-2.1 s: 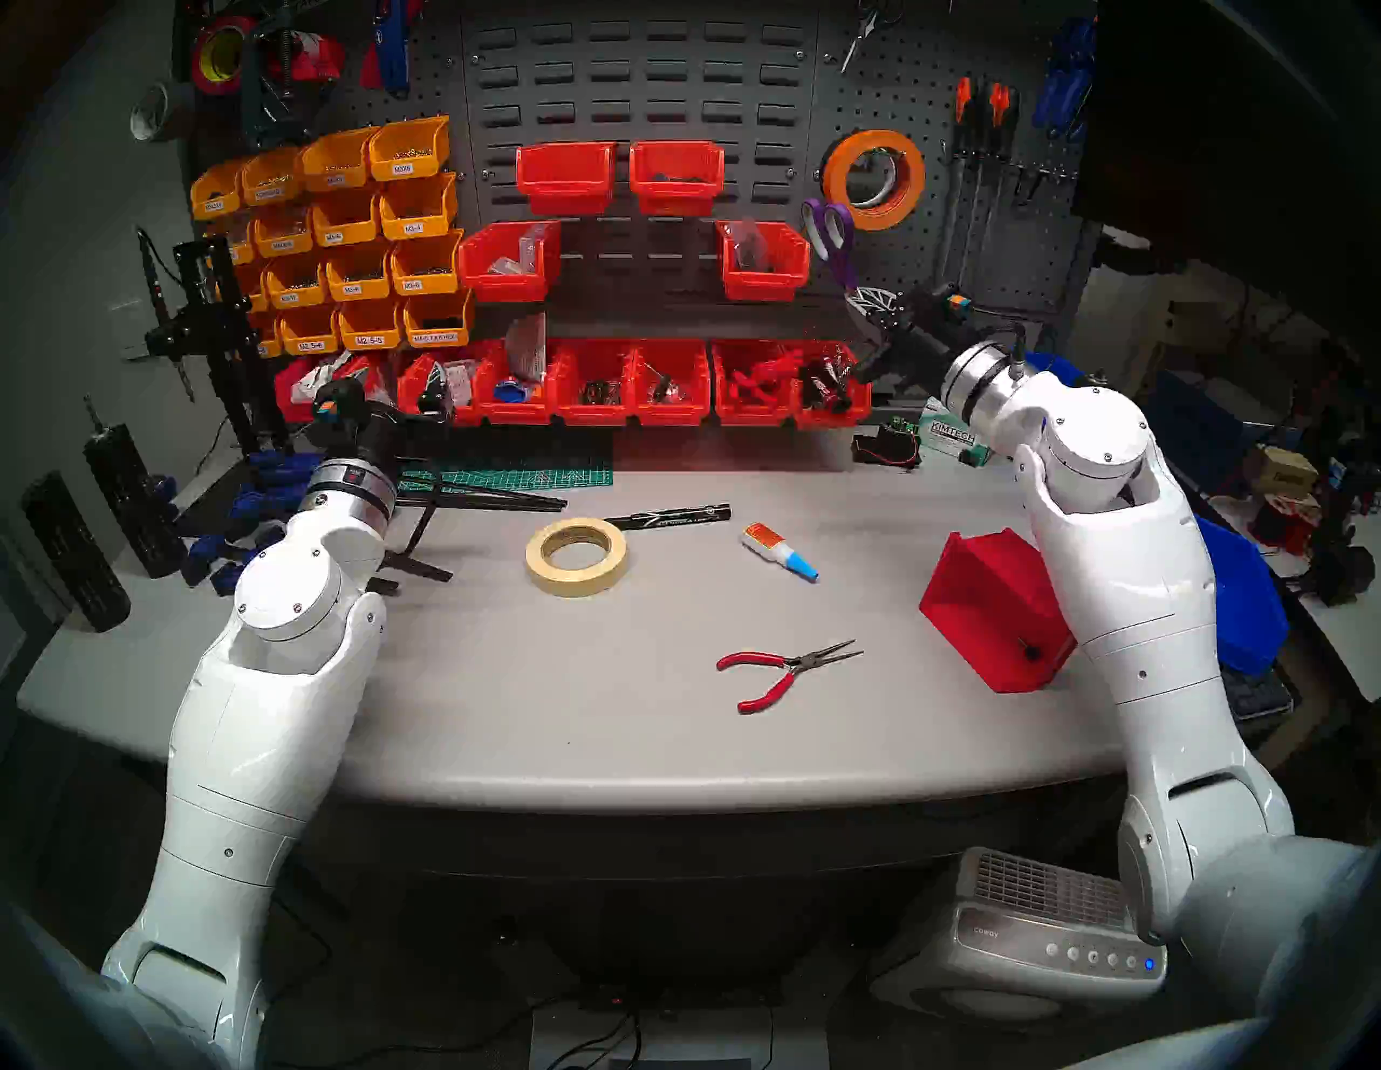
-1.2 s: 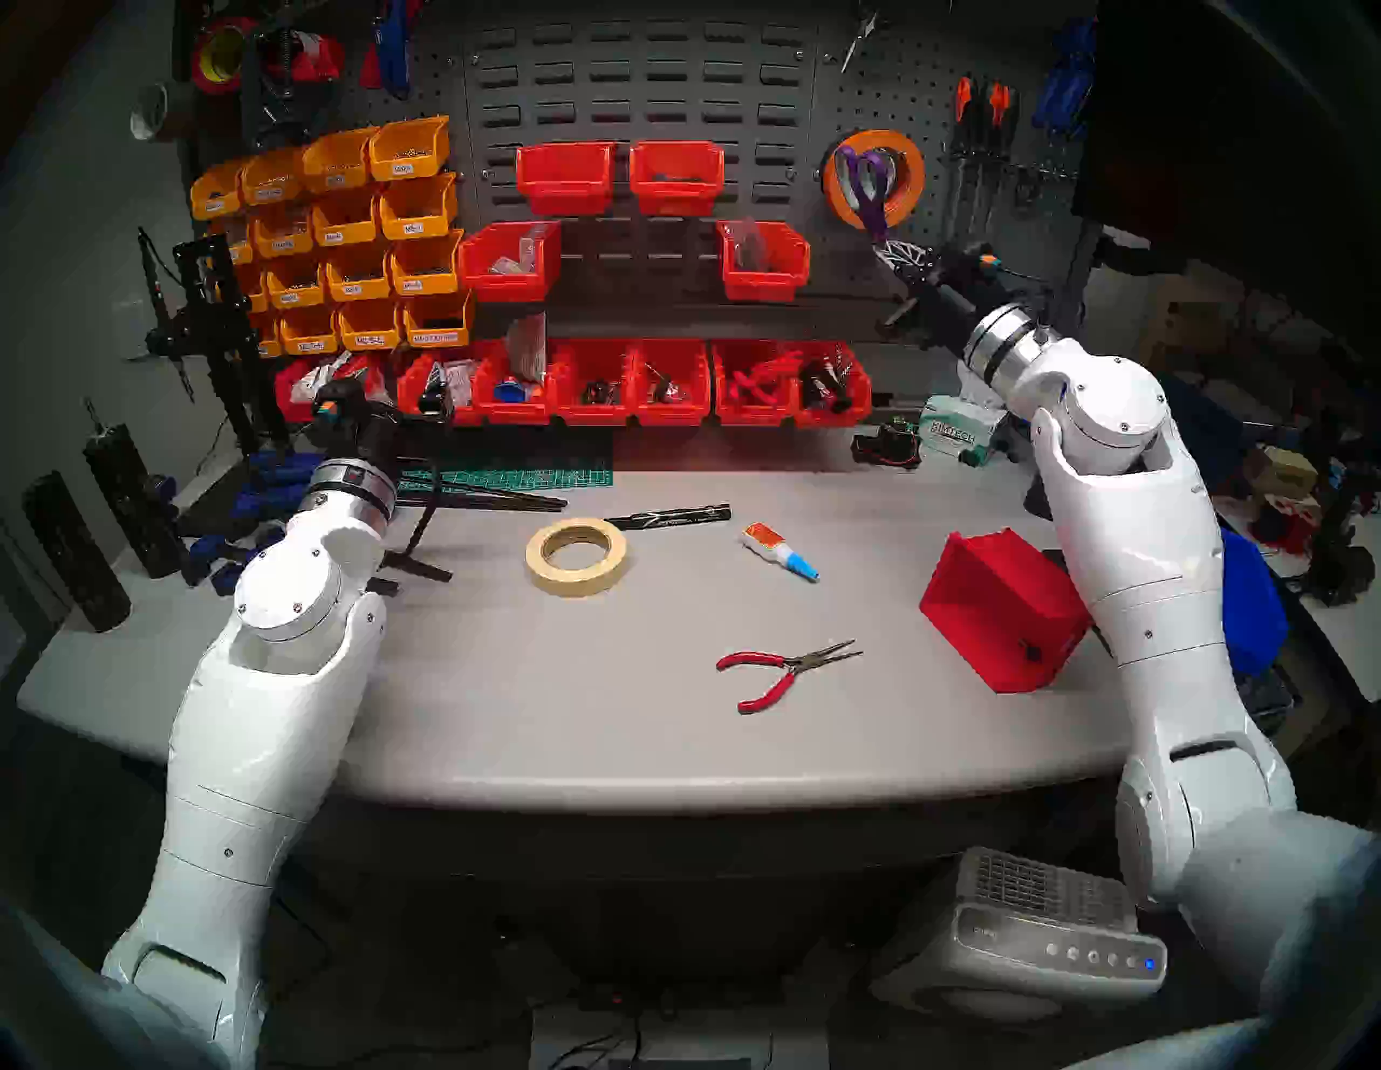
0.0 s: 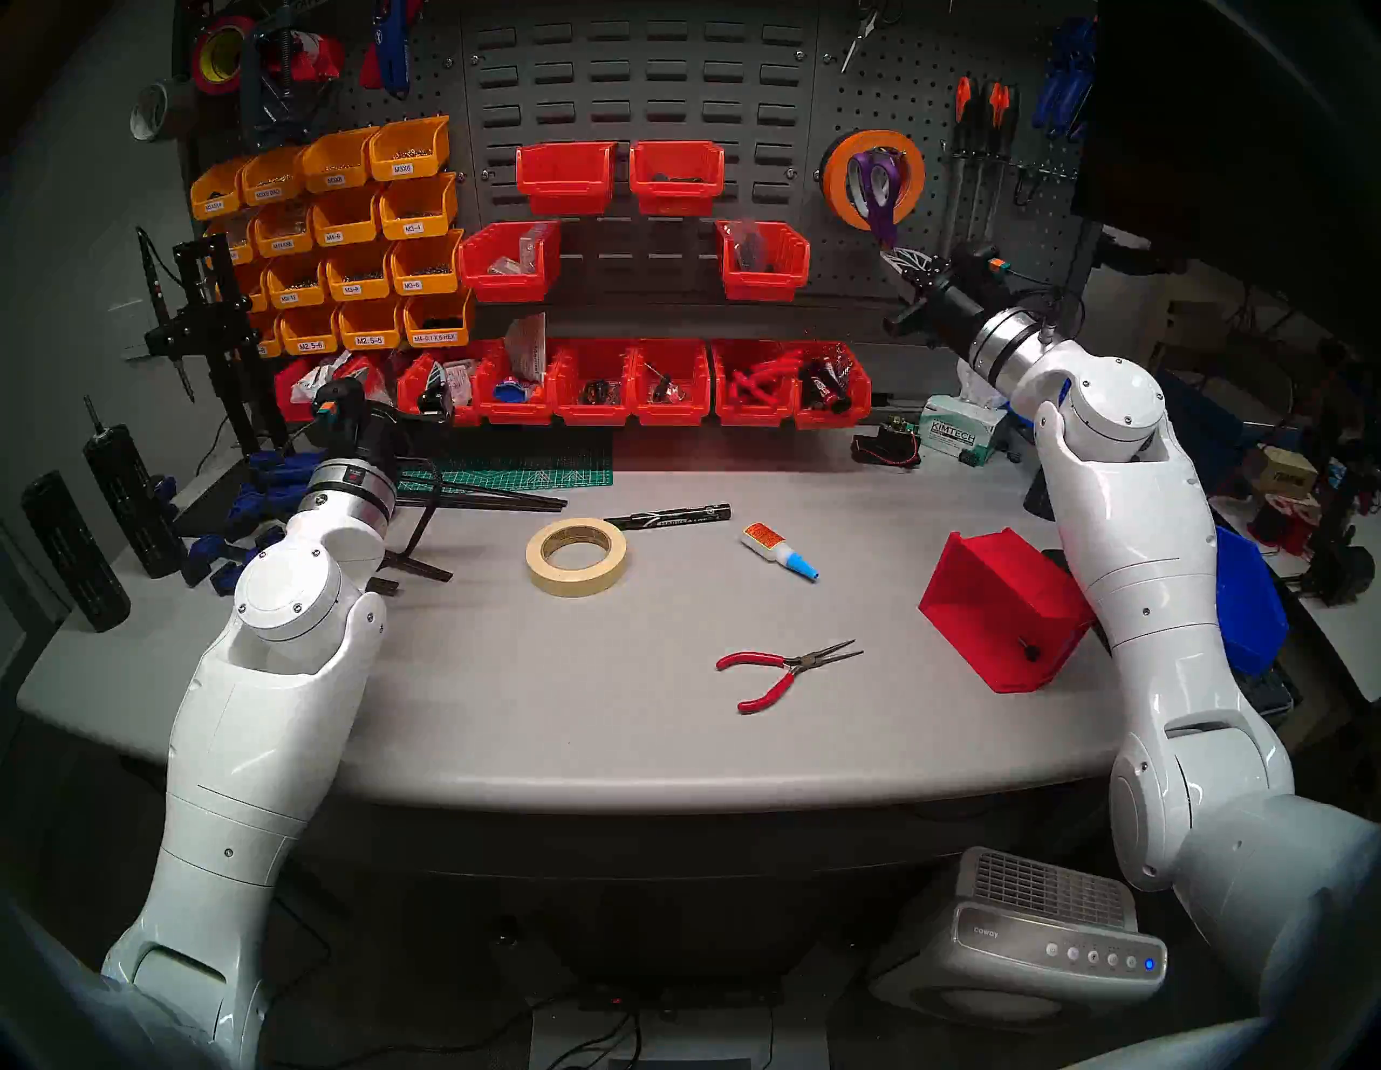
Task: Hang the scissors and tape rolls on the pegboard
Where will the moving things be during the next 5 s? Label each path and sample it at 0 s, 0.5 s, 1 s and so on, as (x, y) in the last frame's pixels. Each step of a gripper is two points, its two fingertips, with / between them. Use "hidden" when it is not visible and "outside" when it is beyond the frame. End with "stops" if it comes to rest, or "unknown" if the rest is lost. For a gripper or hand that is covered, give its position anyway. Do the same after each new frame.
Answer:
purple-handled scissors: (883, 222) (885, 224) (883, 218) (913, 190) (914, 194) (908, 205) (904, 219) (907, 220) (917, 214) (926, 207) (942, 199)
robot's right gripper: (911, 271)/(909, 272) (913, 270)/(912, 271) (917, 257)/(916, 258) (946, 233)/(945, 234) (944, 238)/(942, 239) (932, 252)/(931, 253) (930, 272)/(928, 272) (925, 271)/(924, 272) (935, 257)/(934, 257) (953, 246)/(951, 246) (965, 243)/(964, 243)

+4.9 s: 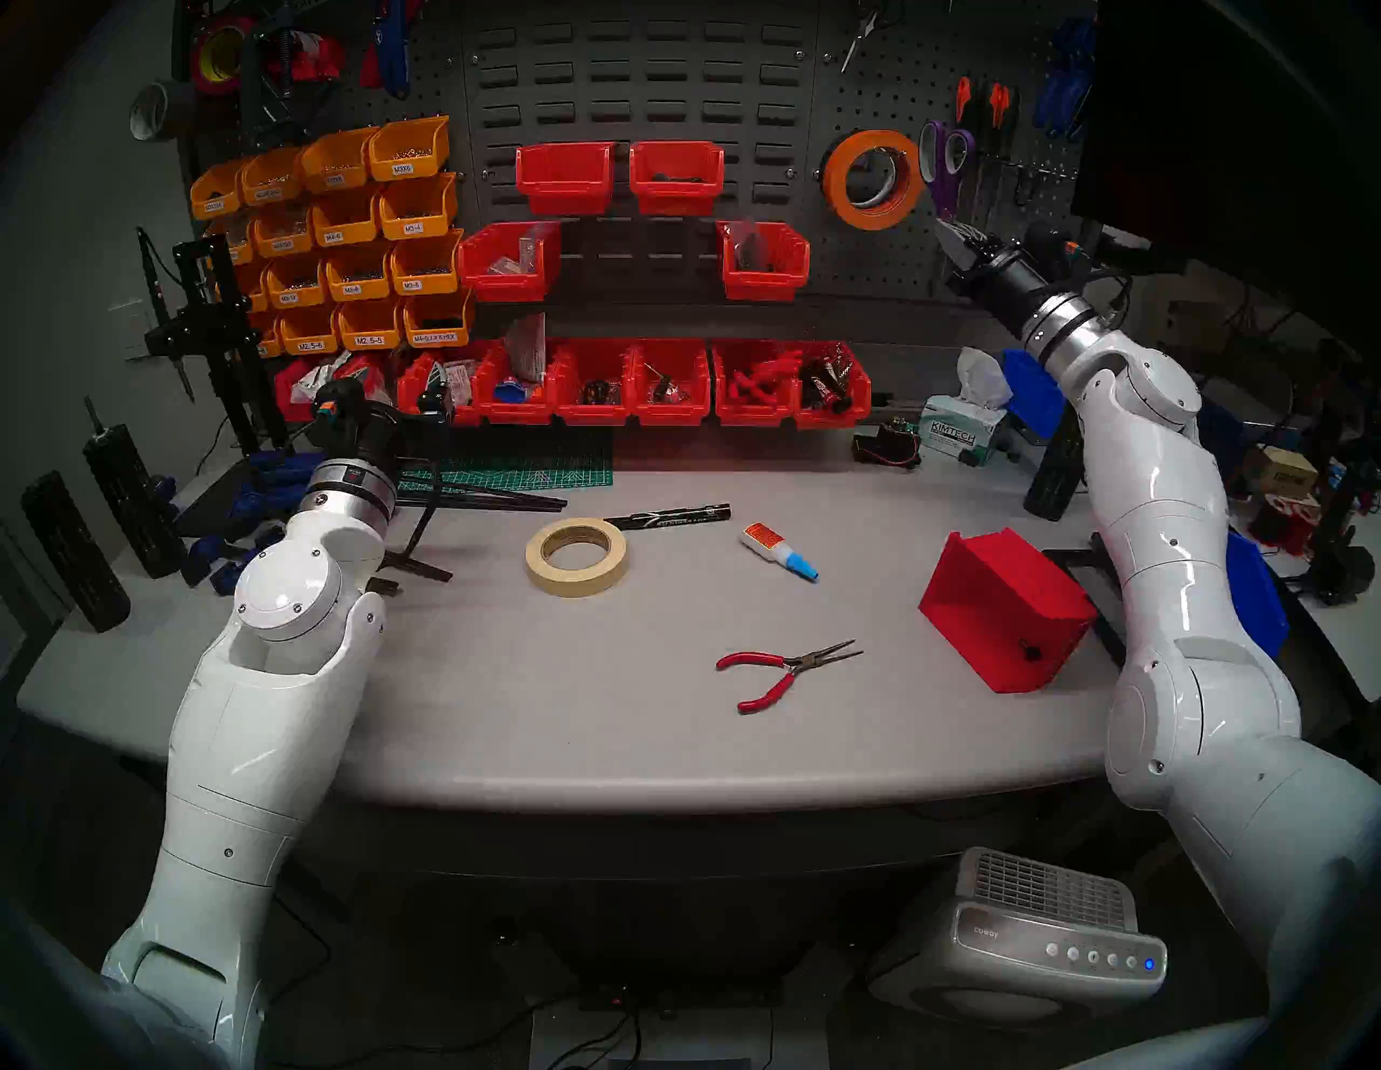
purple-handled scissors: (945, 196) (922, 217) (910, 226) (912, 219) (921, 208) (928, 204) (925, 212) (916, 215) (901, 213) (892, 204) (889, 212)
robot's right gripper: (966, 241)/(965, 242) (939, 263)/(938, 263) (929, 268)/(927, 268) (931, 258)/(930, 258) (940, 246)/(939, 247) (950, 251)/(949, 252) (948, 255)/(947, 255) (924, 259)/(922, 259) (915, 253)/(913, 253) stops

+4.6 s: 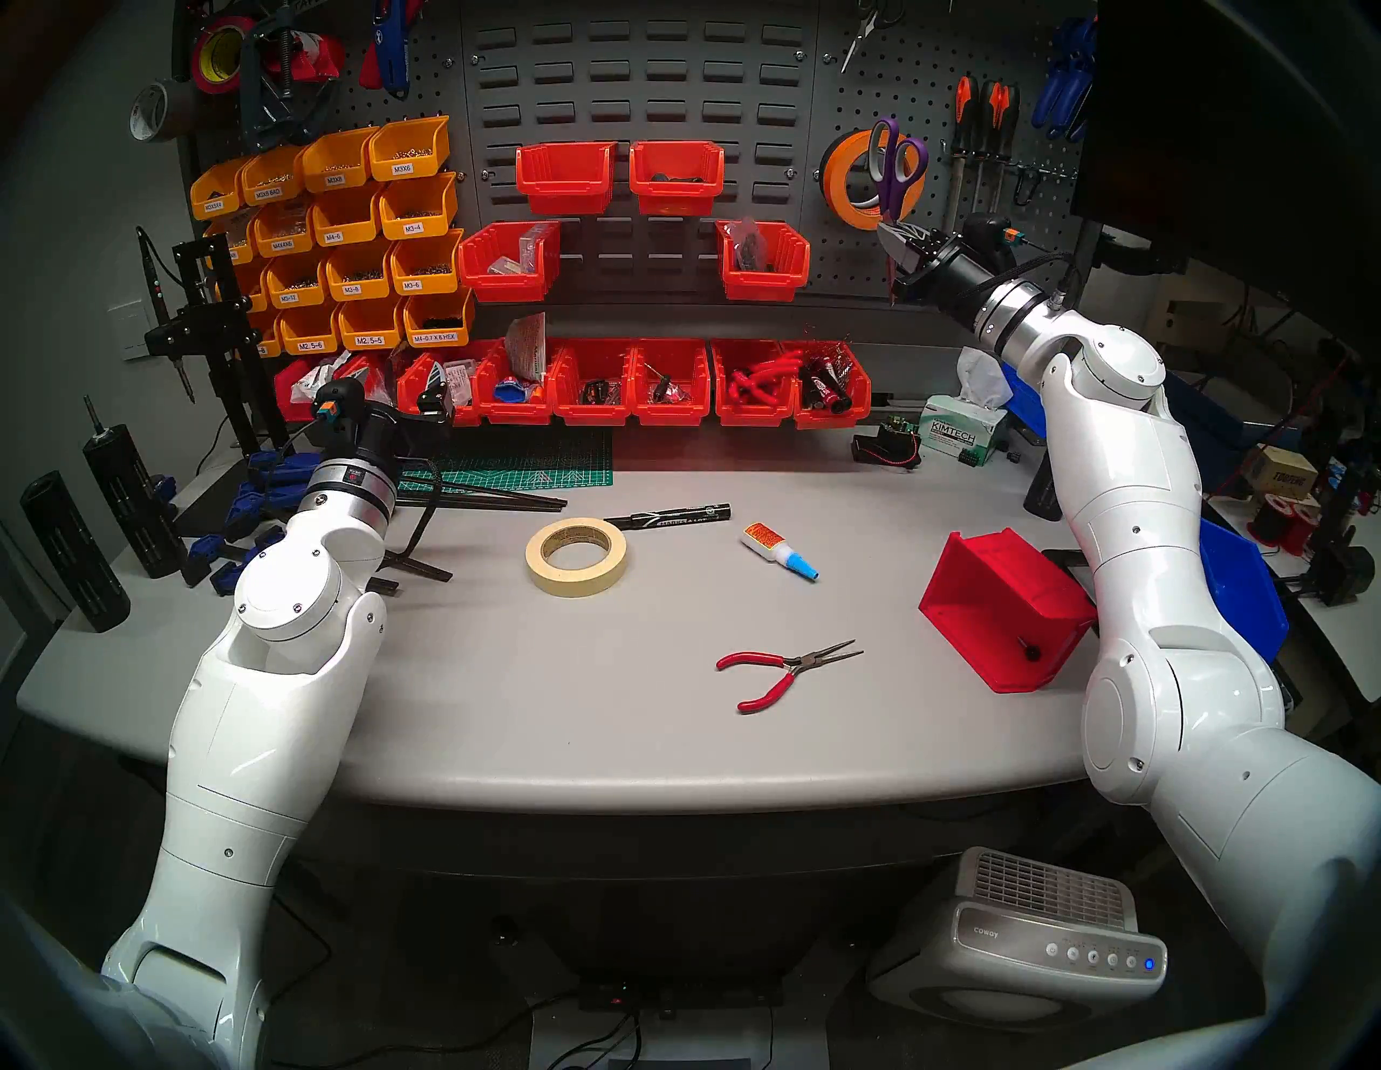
purple-handled scissors: (891, 203) (889, 214) (887, 224) (885, 232) (886, 225) stops
robot's right gripper: (910, 241)/(909, 241) (909, 252)/(908, 253) (903, 262)/(902, 262) (892, 281)/(891, 281) (891, 260)/(890, 261) (899, 251)/(898, 252) stops

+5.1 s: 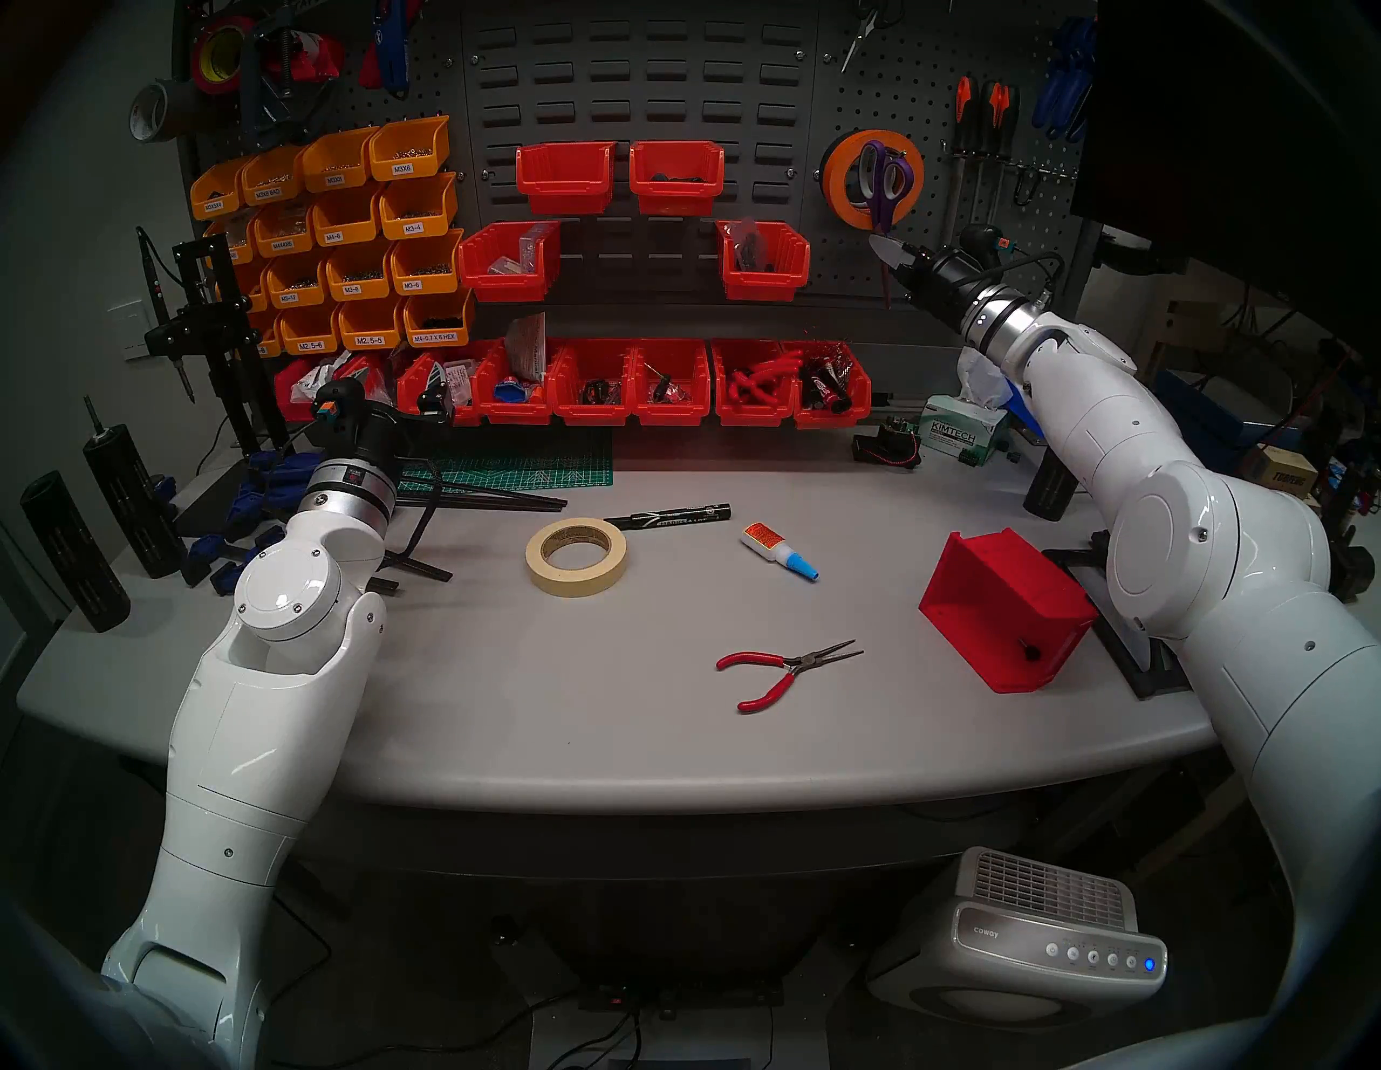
robot's right gripper: (900, 252)/(899, 252) (903, 248)/(902, 248) (907, 244)/(906, 244) (910, 236)/(910, 236) (904, 243)/(903, 242) (896, 251)/(895, 251) (898, 255)/(897, 254) (897, 250)/(896, 249) (891, 249)/(891, 248) (871, 256)/(870, 255) (853, 259)/(853, 258)

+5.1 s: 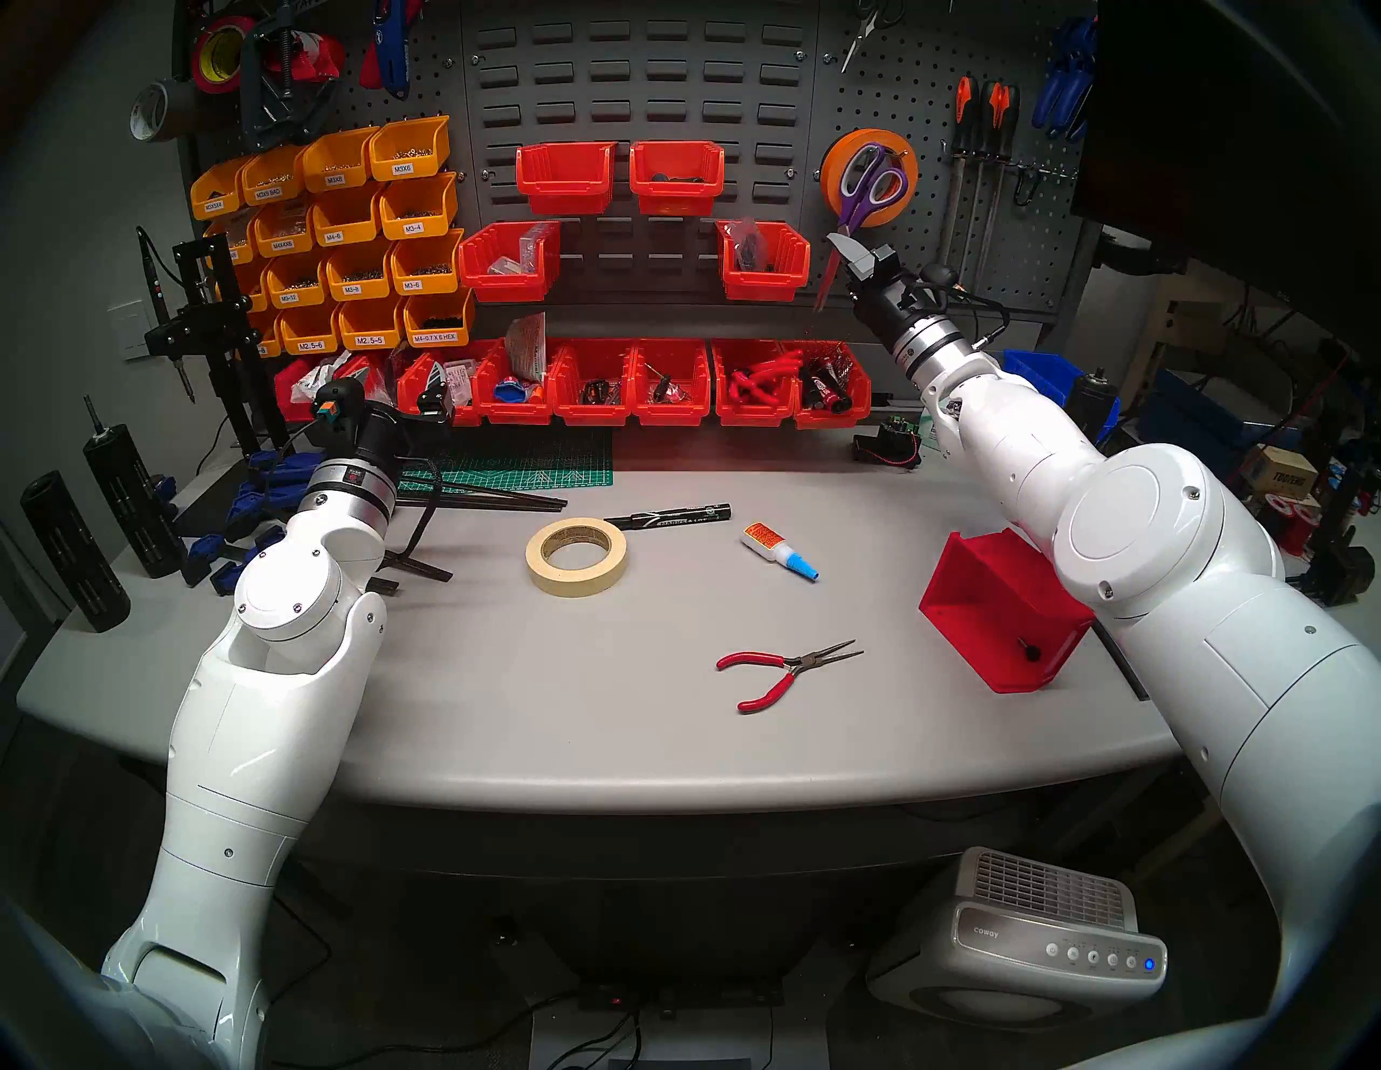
robot's right gripper: (853, 259)/(853, 258) (863, 256)/(863, 255) (865, 256)/(865, 254) (864, 256)/(864, 255) (862, 296)/(866, 252) (861, 301)/(865, 258) (863, 304)/(867, 263) (866, 304)/(868, 264) (876, 296)/(876, 259) (889, 296)/(889, 263) (886, 292)/(887, 269)

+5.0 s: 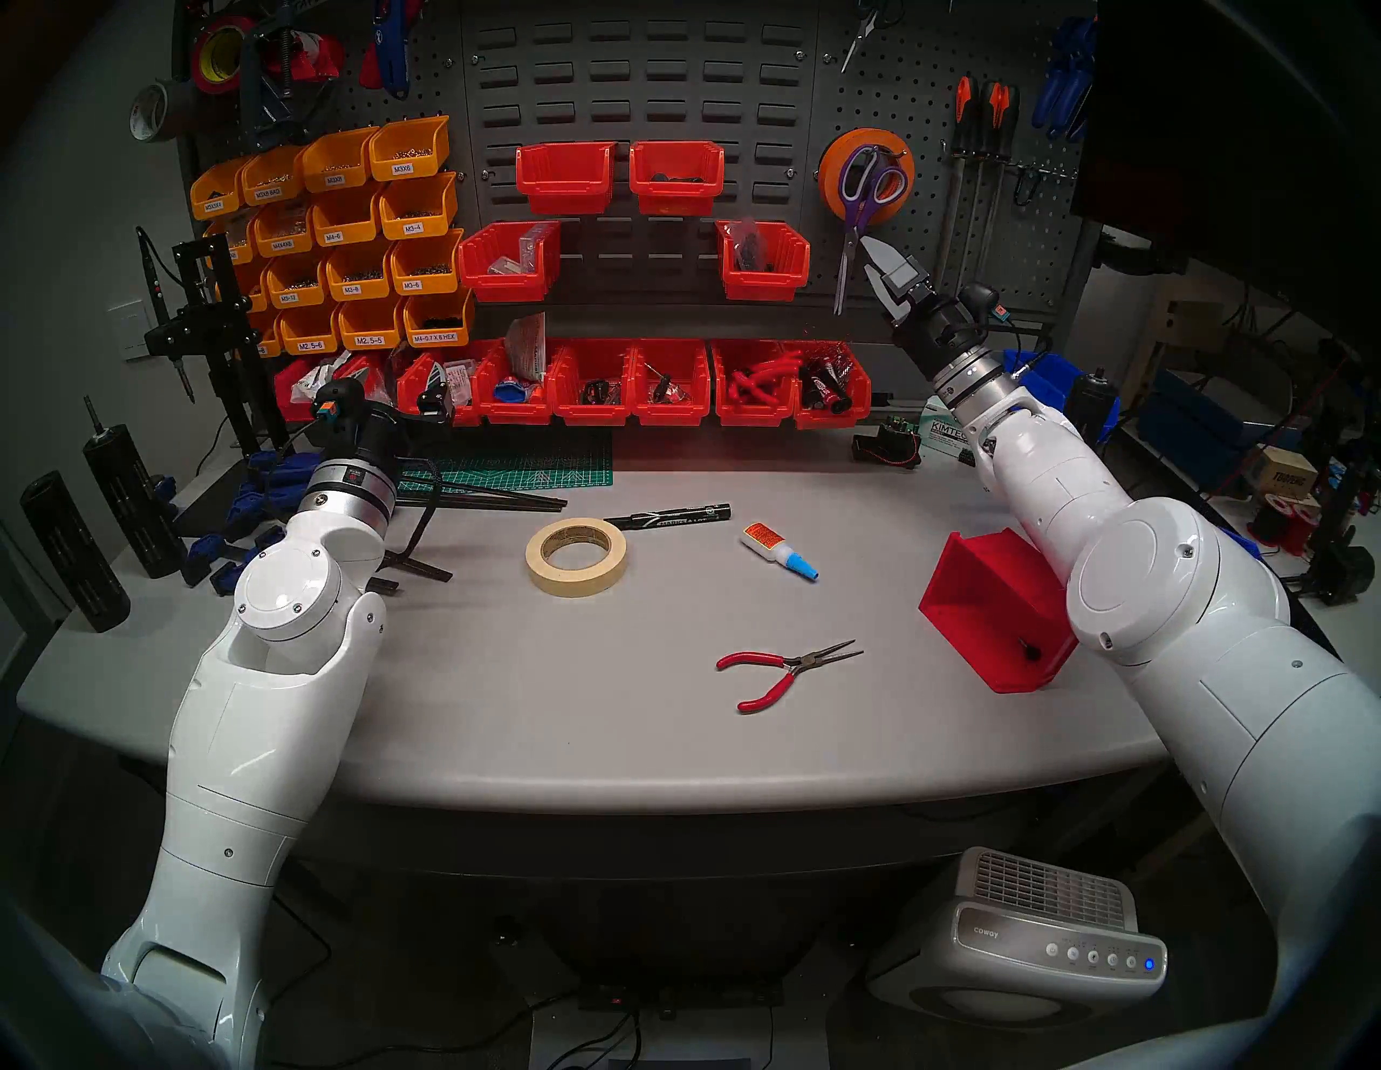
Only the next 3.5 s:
robot's right gripper: (886, 292)/(887, 269) (872, 297)/(879, 283) (844, 315)/(851, 304) (810, 342)/(814, 332) (780, 368)/(782, 360) (763, 387)/(762, 381) (752, 398)/(747, 394) (745, 396)/(737, 394)

